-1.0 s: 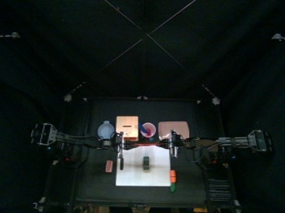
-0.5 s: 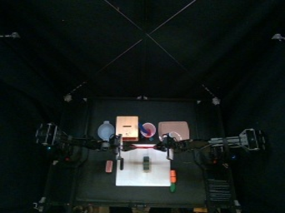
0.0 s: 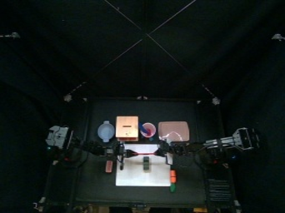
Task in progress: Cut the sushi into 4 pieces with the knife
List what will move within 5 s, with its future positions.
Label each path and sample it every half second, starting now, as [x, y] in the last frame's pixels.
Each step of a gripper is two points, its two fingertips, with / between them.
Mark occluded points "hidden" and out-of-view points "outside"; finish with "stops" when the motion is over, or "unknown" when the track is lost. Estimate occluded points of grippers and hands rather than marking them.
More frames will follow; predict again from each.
red knife: [145, 154] [146, 157] [147, 158] [147, 158] [147, 159] [146, 158] [146, 156] [146, 154] [147, 159] stops
sushi roll piece: [146, 159] [146, 159] [146, 159] [146, 159] [146, 159] [146, 157] [145, 154] [145, 152] stops
left gripper: [138, 153]/[138, 155] [139, 156]/[139, 158] [140, 157]/[140, 159] [140, 157]/[140, 159] [140, 158]/[140, 160] [140, 157]/[140, 159] [140, 155]/[140, 157] [139, 153]/[139, 155] [140, 158]/[140, 160] stops
right gripper: [154, 153]/[154, 155] [155, 156]/[155, 158] [155, 157]/[155, 158] [155, 157]/[155, 159] [155, 157]/[155, 159] [154, 157]/[154, 159] [153, 154]/[153, 156] [153, 152]/[153, 154] [154, 158]/[154, 160] stops

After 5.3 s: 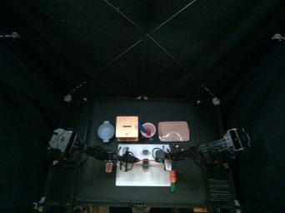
red knife: [147, 161] [146, 161] [146, 162] [146, 162] [146, 161] [147, 159] [147, 162] [147, 163] [147, 165] [147, 166] [146, 167]
sushi piece with green filling: [146, 161] [146, 161] [146, 161] [146, 159] [146, 156] stops
left gripper: [140, 160]/[140, 161] [140, 160]/[140, 162] [140, 160]/[140, 162] [140, 161]/[140, 163] [140, 159]/[140, 161] [141, 158]/[141, 160] [140, 161]/[140, 163] [140, 163]/[140, 164] [140, 164]/[140, 166] [140, 165]/[140, 167] [140, 166]/[140, 168]
right gripper: [154, 160]/[154, 161] [154, 160]/[154, 162] [153, 160]/[153, 162] [153, 161]/[153, 163] [153, 159]/[153, 161] [154, 157]/[154, 159] [155, 161]/[155, 163] [154, 163]/[154, 164] [155, 164]/[155, 166] [155, 166]/[155, 167] [154, 167]/[154, 168]

